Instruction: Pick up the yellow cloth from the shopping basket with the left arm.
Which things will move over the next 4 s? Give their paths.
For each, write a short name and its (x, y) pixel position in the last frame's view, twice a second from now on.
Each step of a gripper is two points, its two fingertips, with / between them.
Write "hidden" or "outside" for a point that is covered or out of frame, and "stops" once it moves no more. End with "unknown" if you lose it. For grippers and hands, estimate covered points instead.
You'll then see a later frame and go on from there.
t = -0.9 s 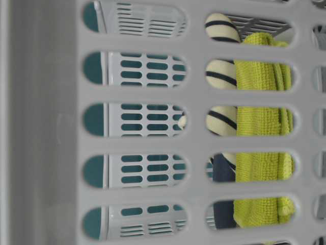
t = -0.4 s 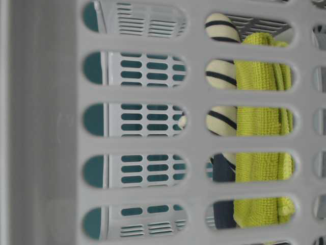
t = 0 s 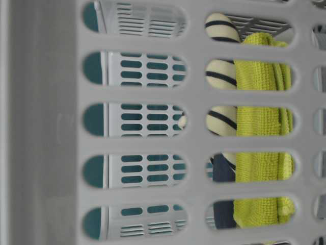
yellow cloth: (264, 133) (264, 133) (264, 133) (266, 134) (264, 133) (108, 110) hidden hidden hidden
black robot gripper: outside (82, 145)/(98, 163) (183, 136)/(197, 149) (277, 132)/(281, 143) (286, 133)/(288, 142) (114, 117)/(116, 124) outside outside outside

